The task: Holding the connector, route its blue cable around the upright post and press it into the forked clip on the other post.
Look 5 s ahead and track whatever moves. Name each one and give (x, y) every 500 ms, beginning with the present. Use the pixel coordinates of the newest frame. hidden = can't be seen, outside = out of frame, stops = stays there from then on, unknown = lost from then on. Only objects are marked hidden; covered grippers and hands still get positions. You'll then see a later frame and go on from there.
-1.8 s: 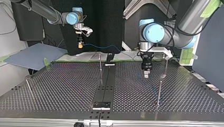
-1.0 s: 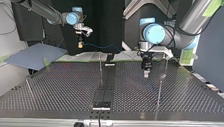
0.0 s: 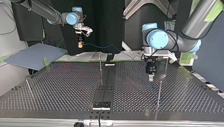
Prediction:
robot's left gripper: (152, 78) (157, 81) (153, 80) (152, 80) (149, 79) (147, 79) (149, 79) (148, 75) (146, 71) (141, 67) (139, 63)

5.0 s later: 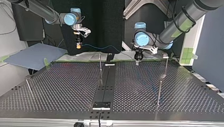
robot's left gripper: (139, 63) (136, 60) (134, 59) (135, 60) (135, 59) (132, 58) (130, 55) (129, 55) (128, 56) (125, 53) (119, 52)

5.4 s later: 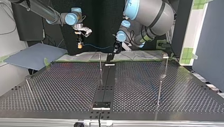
robot's left gripper: (115, 50) (113, 50) (115, 50) (113, 50) (112, 50) (108, 48) (106, 47) (109, 49) (110, 50) (109, 48) (109, 51)
robot's right gripper: (81, 45) (81, 46) (82, 47) (82, 47) (85, 45) (86, 46) (86, 48) (87, 49) stops

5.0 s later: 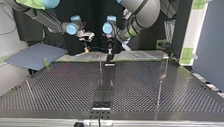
blue cable with connector: (125, 51) (125, 51) (125, 51) (125, 51) (125, 51) (125, 51) (124, 51) (123, 51) (122, 52) stops
robot's right gripper: (88, 50) (87, 50) (88, 50) (89, 50) (89, 50) (88, 50) (87, 50) (86, 50) (83, 53) (81, 54) (80, 54)

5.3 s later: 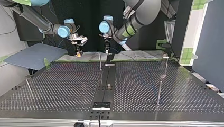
blue cable with connector: (120, 53) (120, 54) (120, 56) (120, 57) (120, 58) (119, 58) (119, 58) (119, 59) (120, 60) (119, 60) (118, 61)
robot's left gripper: (107, 53) (108, 53) (109, 55) (110, 55) (111, 55) (111, 55) (111, 56) (112, 57) (112, 56) (112, 56) (112, 58)

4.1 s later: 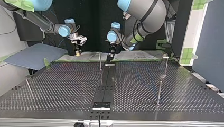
blue cable with connector: (120, 60) (119, 60) (118, 61) (117, 62) (115, 64) (115, 65) (114, 66) (113, 67) (113, 67) (113, 64) (113, 61)
robot's left gripper: (112, 56) (112, 56) (111, 60) (111, 61) (112, 64) (113, 66) (114, 68) (115, 68) (114, 66) (111, 61) (109, 57)
robot's right gripper: (79, 53) (79, 53) (76, 55) (72, 56) (68, 57) (66, 60) (65, 60) (61, 65) (61, 66) (62, 66) (63, 66)

